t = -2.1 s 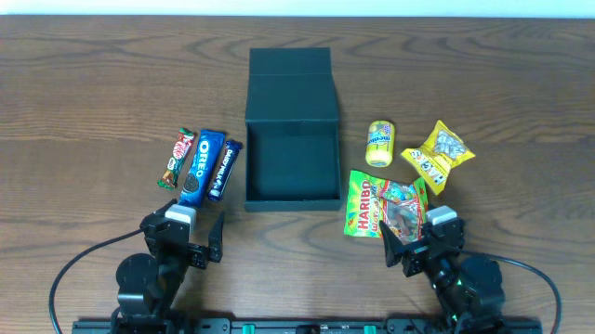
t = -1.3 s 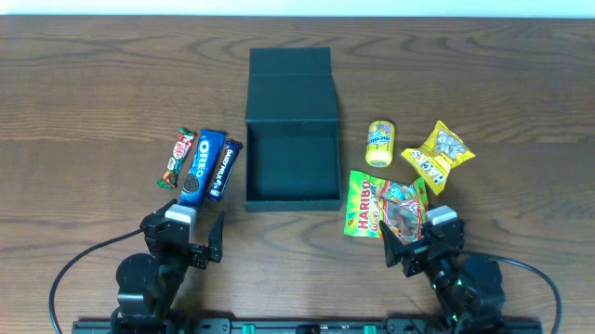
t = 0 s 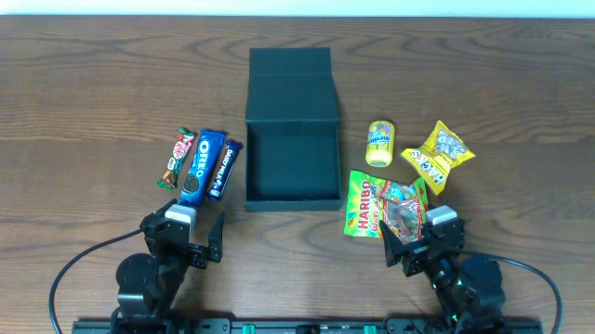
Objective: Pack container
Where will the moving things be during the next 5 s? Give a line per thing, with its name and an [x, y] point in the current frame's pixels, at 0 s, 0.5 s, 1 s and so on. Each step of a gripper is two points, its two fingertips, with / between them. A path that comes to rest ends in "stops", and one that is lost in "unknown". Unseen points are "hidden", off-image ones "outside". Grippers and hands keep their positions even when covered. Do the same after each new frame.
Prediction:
green Haribo bag: [386, 205] [386, 205] [386, 205] [386, 205] [387, 204] [390, 202] [389, 205] [355, 191] [295, 162] [281, 165] [279, 165]
robot's right gripper: [382, 223]/[426, 207] [377, 217]/[405, 214] [373, 215]/[407, 211] [375, 212]/[413, 203] [372, 215]/[403, 200] [384, 199]/[384, 199] [381, 207]/[381, 207] [365, 168]/[365, 168] [290, 147]/[290, 147] [264, 132]/[289, 152] [269, 129]/[312, 132]

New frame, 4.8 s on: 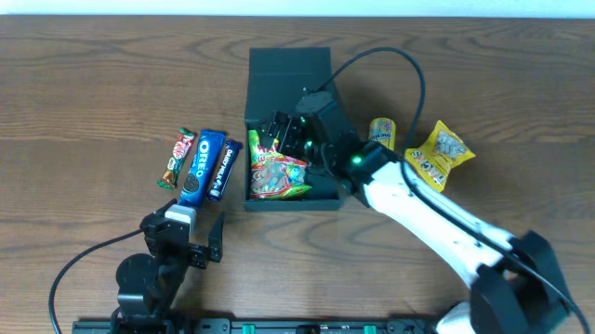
blue Oreo pack: [202, 167] [202, 167] [202, 167] [202, 167] [202, 168] [203, 169] [203, 169] [203, 169] [241, 163] [290, 156] [327, 153]
robot's left gripper: [178, 200]/[223, 214] [178, 200]/[223, 214] [184, 192]/[228, 205] [178, 178]/[223, 185] [186, 162]/[226, 170] [184, 165]/[217, 173] [190, 169]/[214, 174] [195, 173]/[209, 175] [193, 146]/[208, 146] [296, 136]/[311, 134] [322, 156]/[339, 152]
robot's right gripper: [257, 125]/[296, 139] [294, 147]/[342, 138] [319, 171]/[365, 159] [326, 169]/[371, 155] [347, 168]/[394, 155] [347, 173]/[394, 161] [347, 174]/[394, 161] [348, 173]/[394, 160] [408, 152]/[456, 158] [431, 151]/[477, 169] [430, 157]/[476, 175]

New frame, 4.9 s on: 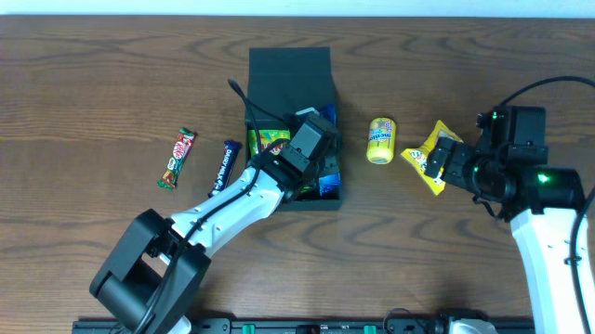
blue Oreo pack: [328, 150] [322, 162] [321, 164] [321, 164] [321, 164] [321, 164] [321, 164] hidden [321, 164] stops
yellow Hacks candy bag: [438, 156] [438, 156] [438, 156] [438, 156] [439, 155] [440, 153] [362, 133] [294, 157] [274, 172] stops
robot's left gripper: [323, 156]/[338, 153] [310, 150]/[350, 145] [207, 138]/[254, 135] [196, 139]/[243, 136] [196, 139]/[244, 136] [197, 139]/[244, 136] [173, 131]/[224, 124] [137, 152]/[192, 140] [137, 156]/[192, 143] stops
robot's right gripper: [430, 156]/[476, 174] [430, 157]/[476, 176] [430, 154]/[477, 172] [429, 156]/[469, 176] [434, 158]/[451, 178] [438, 162]/[442, 166] [366, 132]/[371, 133] [273, 170]/[278, 170] [252, 172]/[287, 173] [287, 160]/[287, 160] [278, 177]/[278, 177]

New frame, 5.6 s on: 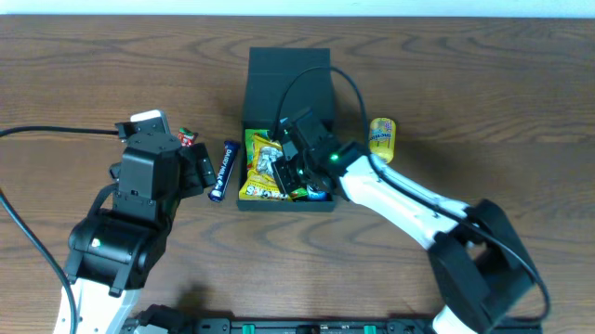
robot's left gripper: [147, 158]/[200, 147] [151, 158]/[203, 147] [153, 158]/[206, 148] [154, 158]/[206, 148] [154, 158]/[206, 148] [154, 158]/[206, 148] [167, 160]/[216, 154] [170, 158]/[219, 152] [160, 148]/[209, 148] [151, 152]/[192, 158] [156, 154]/[195, 163]
robot's right gripper: [275, 174]/[275, 174] [268, 161]/[268, 161] [261, 159]/[261, 159] [295, 157]/[295, 157] [296, 166]/[296, 166] [285, 165]/[285, 165] [334, 114]/[350, 111] [370, 128]/[403, 133] [369, 133]/[403, 139] stops

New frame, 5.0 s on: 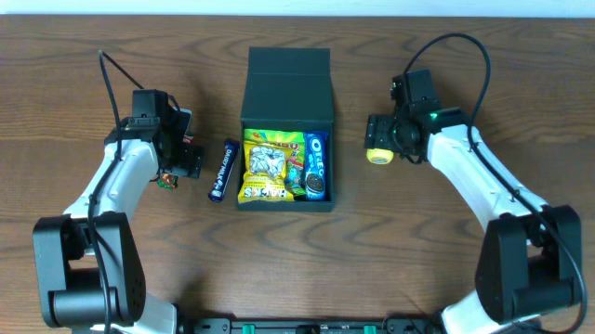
yellow Mentos bottle: [381, 141] [383, 140] [382, 124] [334, 137] [299, 166] [297, 173] stops
red and green KitKat bar: [177, 159] [177, 159] [177, 159] [177, 159] [177, 159] [177, 159] [177, 159] [176, 159] [174, 159] [232, 137] [311, 135]
robot's left gripper: [156, 154]/[195, 163] [156, 153]/[195, 163] [156, 154]/[195, 164] [156, 154]/[195, 163] [156, 155]/[195, 163] [155, 149]/[192, 157] [160, 152]/[191, 157] [171, 156]/[182, 158] [174, 161]/[178, 161] [198, 110]/[202, 110] [309, 135]/[312, 134]
robot's right gripper: [370, 134]/[404, 139] [371, 145]/[395, 150] [371, 143]/[393, 147] [315, 144]/[338, 144] [275, 166]/[315, 163] [292, 149]/[336, 149] [310, 138]/[356, 138] [321, 133]/[367, 135] [356, 124]/[401, 133] [385, 123]/[430, 137] [418, 130]/[461, 151]

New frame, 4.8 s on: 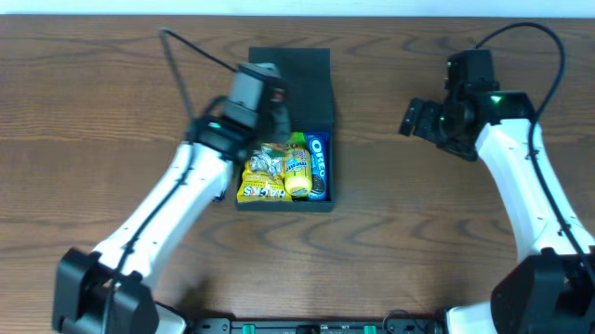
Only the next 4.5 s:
red and green KitKat bar: [276, 121] [315, 147] [319, 159] [319, 159] [319, 159] [320, 158] stops
dark blue Dairy Milk bar: [225, 171] hidden hidden [225, 171] [225, 171] [225, 172] hidden hidden hidden [292, 129]
robot's left gripper: [279, 116]/[282, 116] [310, 145]/[330, 140] [246, 141]/[272, 139] [197, 152]/[218, 152] [207, 181]/[229, 182] [210, 188]/[230, 190] [219, 181]/[233, 183] [222, 183]/[228, 184] [219, 157]/[224, 158] [284, 140]/[289, 140]
robot's right gripper: [407, 125]/[451, 143] [419, 132]/[462, 153] stops

